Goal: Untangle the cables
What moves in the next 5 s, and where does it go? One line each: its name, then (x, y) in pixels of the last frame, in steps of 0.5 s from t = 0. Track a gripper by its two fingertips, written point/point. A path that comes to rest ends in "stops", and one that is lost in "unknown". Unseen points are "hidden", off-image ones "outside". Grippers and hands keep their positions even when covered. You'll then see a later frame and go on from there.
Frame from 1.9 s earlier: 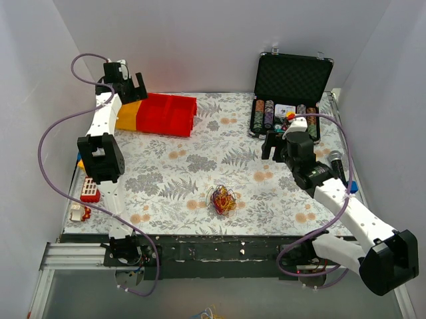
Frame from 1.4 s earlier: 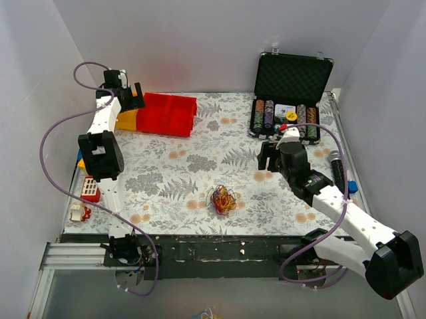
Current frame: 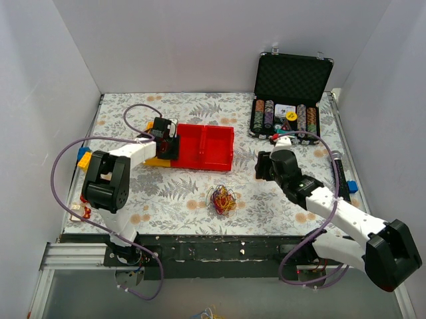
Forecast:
red and yellow bin tray: (190, 146) (193, 150) stops
multicolored cable bundle: (222, 199) (222, 199) (222, 199) (222, 199) (222, 199) (221, 200) (218, 200) (215, 198) (215, 205) (219, 208) (222, 213)
thin yellow cable: (222, 198) (222, 198) (222, 198) (222, 198) (222, 198) (221, 198) (218, 197) (215, 192) (213, 182) (194, 139) (124, 81)
thin dark purple cable: (220, 200) (220, 200) (220, 200) (220, 200) (220, 200) (220, 200) (217, 200) (213, 198) (213, 205) (217, 208) (219, 213)
robot's left gripper: (171, 158)/(178, 158) (173, 164)/(194, 166) (182, 153)/(200, 158) (199, 186)/(212, 197) (208, 191)/(213, 196) (212, 186)/(212, 187) (211, 181)/(211, 182) (213, 176)/(213, 177) (210, 147)/(210, 149) (170, 73)/(172, 74) (67, 8)/(70, 8)
robot's right gripper: (256, 166)/(269, 165) (241, 161)/(256, 159) (221, 181)/(234, 176) (218, 190)/(226, 186) (220, 196)/(226, 193) (223, 195)/(234, 189) (211, 184)/(226, 171) (200, 187)/(211, 176) (207, 197)/(216, 189) (212, 204)/(225, 195) (216, 210)/(229, 202)

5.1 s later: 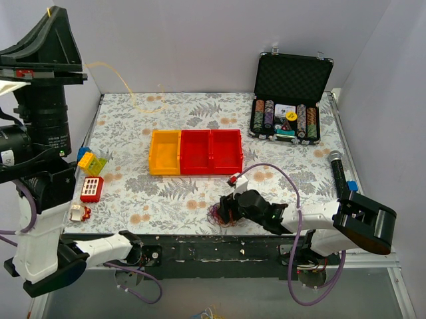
thin yellow cable: (114, 73) hidden (172, 102) (160, 119) (159, 115) (159, 113) (162, 126) (164, 138) (166, 148) (166, 150) (165, 151)
robot's left gripper: (60, 4)/(64, 4) (128, 41)/(133, 42) (140, 56)/(145, 56) (156, 67)/(160, 67) (148, 71)/(153, 71) (146, 54)/(153, 55) (149, 64)/(156, 65) (167, 102)/(173, 103) (171, 125)/(178, 127) (153, 127)/(171, 130) (162, 130)/(170, 133)
robot's right gripper: (217, 210)/(229, 202) (218, 210)/(231, 202) (219, 207)/(232, 199) (222, 207)/(235, 200) (225, 208)/(238, 200) stops

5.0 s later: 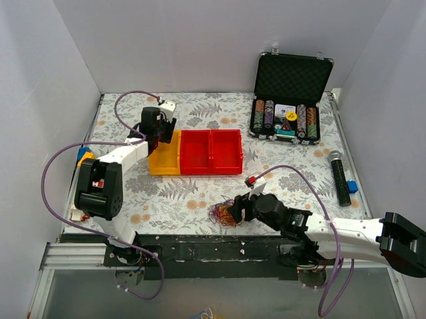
thin dark purple cable: (222, 211) (222, 211) (222, 211) (222, 211) (222, 211) (222, 211) (222, 211) (222, 211) (222, 211) (223, 209) (222, 200)
robot's left gripper: (162, 130)/(170, 133) (163, 130)/(166, 131) (163, 127)/(165, 127) (173, 117)/(174, 117) (165, 145)/(167, 145) (159, 145)/(171, 147) (174, 140)/(193, 150) (210, 186)/(219, 203) (219, 194)/(222, 207) (220, 199)/(220, 200) (221, 189)/(222, 190)
robot's right gripper: (227, 208)/(241, 201) (228, 208)/(241, 201) (228, 208)/(241, 201) (227, 208)/(240, 201) (227, 208)/(240, 201) (227, 208)/(240, 201) (227, 206)/(239, 200) (232, 202)/(238, 199) (234, 203)/(240, 200) (234, 203)/(242, 199) (227, 200)/(242, 190)

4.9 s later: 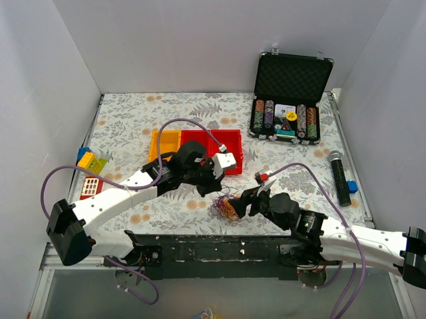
thin dark purple cable: (223, 200) (219, 201) (220, 195) (217, 147) (202, 78) (200, 90) (191, 118) (170, 170) (163, 192) stops
robot's left gripper: (222, 189)/(222, 190) (223, 189)/(223, 190) (228, 168)/(229, 169) (220, 93)/(222, 94) (178, 15)/(181, 16) (179, 52)/(181, 53) (191, 71)/(195, 72) (197, 74)/(201, 75) (190, 100)/(201, 107) (177, 168)/(182, 182) (168, 179)/(175, 199)
robot's right gripper: (229, 200)/(243, 191) (214, 200)/(227, 187) (208, 205)/(217, 195) (218, 217)/(228, 209) (219, 218)/(230, 210) (222, 213)/(233, 204) (225, 212)/(236, 203) (226, 210)/(237, 202) stops

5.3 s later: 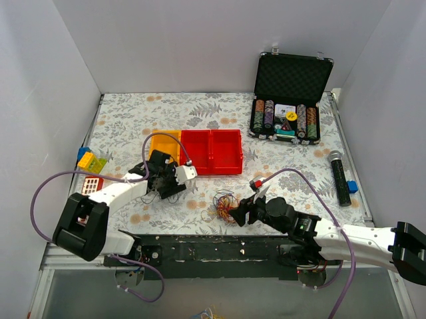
thin dark purple cable: (163, 192) (169, 185) (193, 143) (201, 110) (199, 83) (196, 76) (179, 54) (182, 65) (186, 76) (193, 87) (197, 95)
robot's left gripper: (168, 180)/(173, 192) (177, 180)/(178, 181) (200, 115)/(200, 116) (206, 77)/(207, 78) (193, 18)/(194, 20) (185, 1)/(187, 3) outside (184, 16)/(186, 17) (187, 26)/(189, 27) (190, 33)/(192, 34) (189, 36)/(191, 37)

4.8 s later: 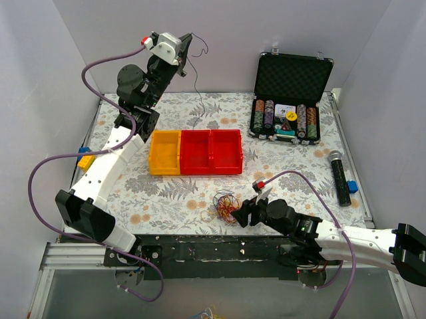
thin dark purple cable: (198, 90) (196, 104) (200, 123) (196, 145) (196, 151) (196, 154) (196, 154) (196, 154) hidden hidden hidden
robot's left gripper: (190, 35)/(192, 36) (192, 51)/(193, 52) (195, 75)/(196, 76) (191, 102)/(192, 103) (191, 121)/(192, 122) (195, 137)/(196, 138) (191, 131)/(201, 143) (202, 133)/(212, 151) (217, 175)/(222, 194) (229, 178)/(227, 198) (228, 184)/(225, 194)

